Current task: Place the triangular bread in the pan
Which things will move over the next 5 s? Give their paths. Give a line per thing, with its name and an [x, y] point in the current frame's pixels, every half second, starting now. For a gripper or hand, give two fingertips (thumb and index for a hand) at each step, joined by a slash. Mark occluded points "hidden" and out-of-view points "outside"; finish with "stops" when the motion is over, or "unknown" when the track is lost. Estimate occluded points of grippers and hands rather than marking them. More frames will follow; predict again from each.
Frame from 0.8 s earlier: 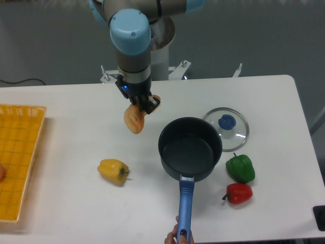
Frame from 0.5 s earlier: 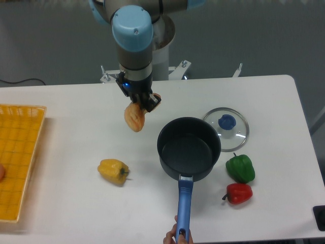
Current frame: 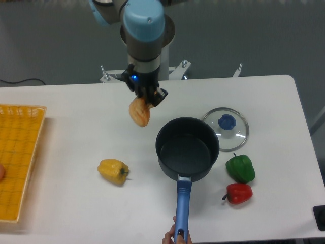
triangular bread: [142, 109] [150, 99] [165, 101] [178, 121] [181, 133] [184, 145] [185, 149] [186, 150] [187, 149] [185, 151] [186, 152]
human hand: [180, 236]/[175, 218] [179, 234]/[174, 217] [178, 233]/[172, 216] [179, 231]/[173, 214] [179, 231]/[174, 214] [180, 230]/[175, 213] stops
gripper: [145, 105]/[141, 103] [153, 94]/[150, 92] [168, 95]/[164, 93] [179, 117]/[175, 116] [185, 134]/[180, 133] [186, 140]/[181, 139] [188, 144]/[182, 142] [189, 146]/[181, 144] [190, 144]/[183, 142] [188, 144]/[181, 142] [188, 146]/[179, 144]

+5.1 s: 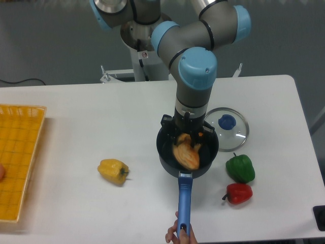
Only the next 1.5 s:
triangular bread: [186, 152] [195, 152] [192, 153] [190, 154]
gripper: [193, 147]/[176, 142] [200, 145]/[170, 137] [196, 145]/[166, 136] [196, 144]/[166, 135]

